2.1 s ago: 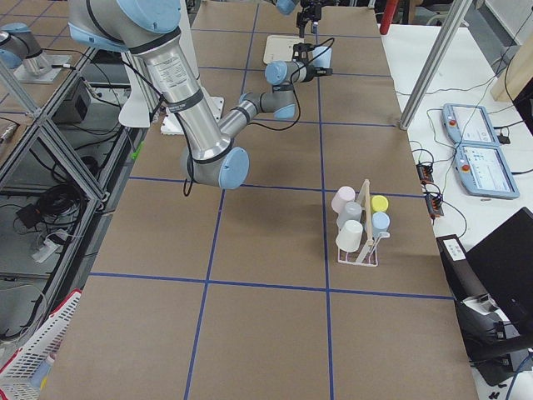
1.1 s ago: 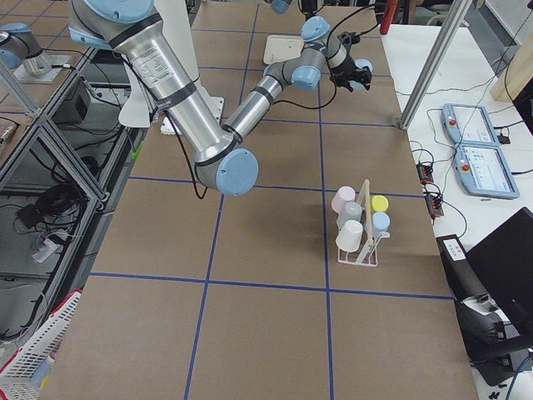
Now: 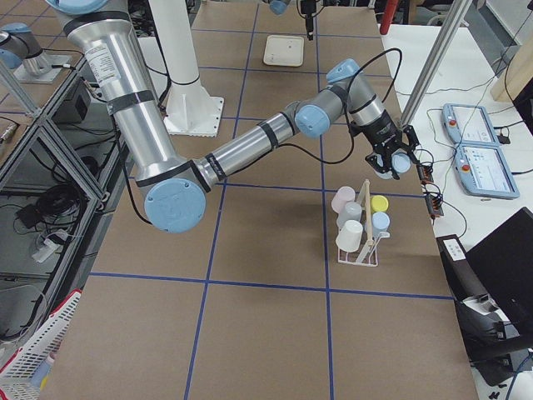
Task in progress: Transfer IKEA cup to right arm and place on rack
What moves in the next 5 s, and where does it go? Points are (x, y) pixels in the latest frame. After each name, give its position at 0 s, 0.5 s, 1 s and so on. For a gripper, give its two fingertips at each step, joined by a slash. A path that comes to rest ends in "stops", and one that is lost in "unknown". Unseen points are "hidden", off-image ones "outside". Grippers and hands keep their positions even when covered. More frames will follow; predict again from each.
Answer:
light blue cup: (393, 165) (404, 215) (404, 229) (400, 231) (396, 232) (394, 233) (393, 233) (393, 233) (392, 234) stops
robot's right gripper: (398, 178)/(415, 164) (412, 224)/(426, 209) (415, 241)/(427, 226) (409, 238)/(420, 223) (406, 241)/(417, 227) (405, 239)/(415, 225) (404, 238)/(415, 225) (404, 238)/(414, 224) (403, 238)/(413, 225) (401, 240)/(411, 226) (399, 240)/(410, 225)

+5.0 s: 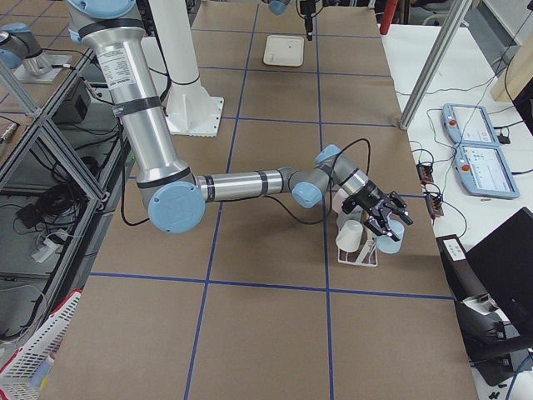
robot's left gripper: (310, 39)/(311, 41) (310, 38)/(311, 41) (310, 37)/(311, 39) (311, 36)/(312, 38) (313, 33)/(314, 35) (319, 23)/(318, 26) (317, 5)/(315, 11) outside outside outside outside
robot's right gripper: (399, 240)/(410, 225) (396, 240)/(410, 220) (398, 230)/(414, 210) (391, 224)/(412, 205) (379, 210)/(406, 204) (370, 176)/(390, 189) (361, 159)/(375, 178) (357, 163)/(368, 185) (354, 180)/(363, 204) (338, 215)/(348, 241) (306, 254)/(311, 284)

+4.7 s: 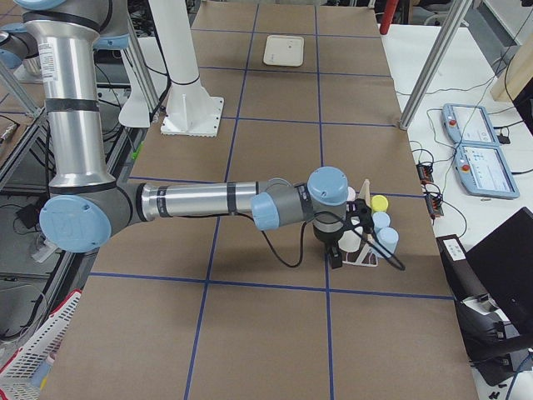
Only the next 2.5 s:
robot's right gripper: (324, 235)/(333, 262) (304, 256)/(308, 286) (305, 247)/(309, 277) (305, 246)/(308, 276) (305, 244)/(308, 274) (305, 242)/(308, 271)

